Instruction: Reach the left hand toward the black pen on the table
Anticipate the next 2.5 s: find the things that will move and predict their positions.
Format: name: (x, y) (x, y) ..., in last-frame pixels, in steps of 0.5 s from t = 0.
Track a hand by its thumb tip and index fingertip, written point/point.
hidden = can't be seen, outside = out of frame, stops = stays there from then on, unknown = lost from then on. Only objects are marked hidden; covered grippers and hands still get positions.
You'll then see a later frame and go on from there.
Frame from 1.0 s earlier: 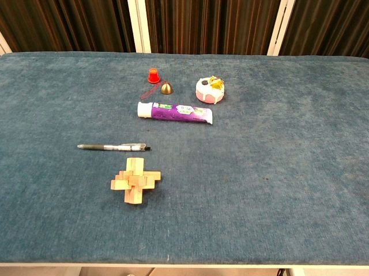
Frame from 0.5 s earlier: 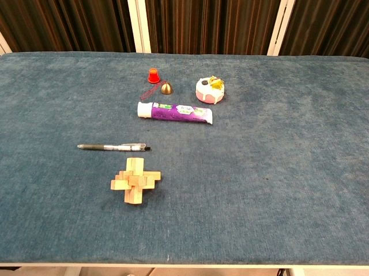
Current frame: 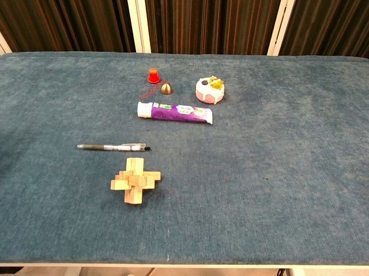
five-fingered robot hand: outside (55, 151)/(78, 116) (92, 154)/(111, 128) (112, 155)/(124, 138) (116, 152)/(123, 144) (118, 152)/(122, 145)

